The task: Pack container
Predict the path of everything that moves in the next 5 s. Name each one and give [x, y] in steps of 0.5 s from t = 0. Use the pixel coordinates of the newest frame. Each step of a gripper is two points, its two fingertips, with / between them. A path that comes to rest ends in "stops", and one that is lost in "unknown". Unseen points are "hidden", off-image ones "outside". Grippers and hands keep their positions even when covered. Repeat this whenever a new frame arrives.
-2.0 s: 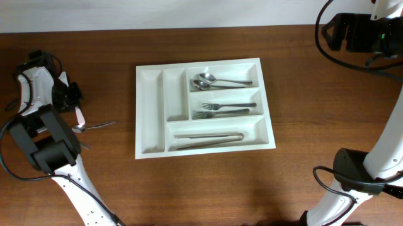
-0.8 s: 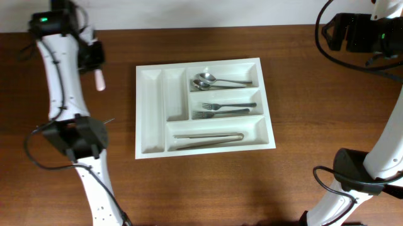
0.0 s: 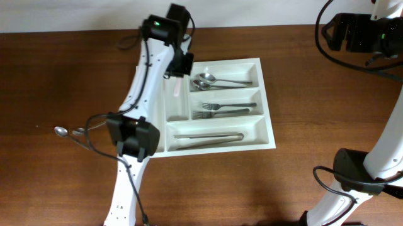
pale pink plastic knife: [179, 75] [179, 87] [178, 99] stops
robot's left gripper: [180, 77]/[183, 77] [177, 89]/[179, 90] [154, 83]/[171, 84] [42, 62]/[70, 52] [33, 103]/[55, 93] [58, 124]/[70, 115] [59, 129]/[68, 121] [64, 125]/[69, 116] [44, 127]/[52, 119] [44, 127]/[56, 119] [55, 127]/[62, 121]

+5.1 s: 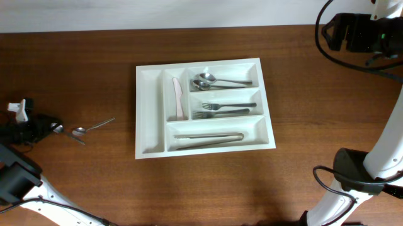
small metal teaspoon: [67, 134] [64, 125] [60, 116] [89, 93] [148, 88] [149, 99] stops
small metal teaspoon: [93, 127] [94, 126] [94, 125] [94, 125] [94, 125] hidden [94, 125] [94, 125] [95, 125] [97, 123] [96, 101]
robot's left gripper: [57, 127]/[62, 122] [62, 126]/[62, 126] [48, 109]/[48, 109] [101, 66]/[101, 66] [152, 69]/[152, 69] [149, 85]/[157, 89] [81, 72]/[93, 71] [46, 109]/[55, 103] [78, 127]/[83, 122] [84, 127]/[84, 127] [81, 108]/[81, 108]

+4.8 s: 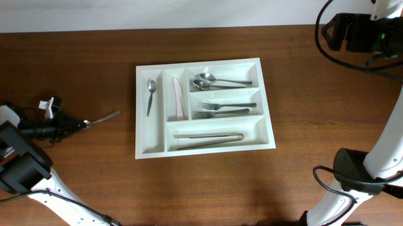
small metal teaspoon: [100, 119] [103, 86] [148, 100] [147, 106] [151, 113] [157, 114] stops
robot's left gripper: [86, 123]/[86, 123] [86, 78]/[86, 78] [139, 85]/[139, 85] [142, 99]/[142, 99] [147, 93]/[146, 100] [120, 50]/[135, 75] [34, 69]/[70, 67] [24, 75]/[60, 68] stops
robot's right gripper: [324, 30]/[361, 31] [324, 30]/[361, 31] [324, 30]/[361, 31] [324, 30]/[361, 31] [324, 30]/[361, 31] [324, 30]/[361, 31] [324, 30]/[361, 31] [324, 30]/[361, 31] [351, 48]/[401, 44] [330, 111]/[381, 103] [279, 154]/[313, 142]

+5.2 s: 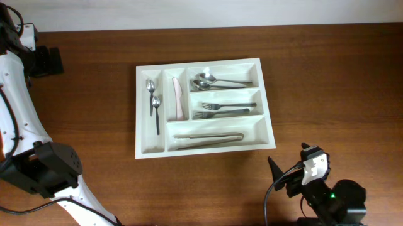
robot's left gripper: [25, 75]/[60, 68] [25, 75]/[60, 68] [25, 75]/[60, 68] [25, 75]/[60, 68] [26, 74]/[62, 67] [22, 53]/[75, 54] [50, 95]/[97, 95] [76, 136]/[117, 135] [89, 147]/[125, 146] stops

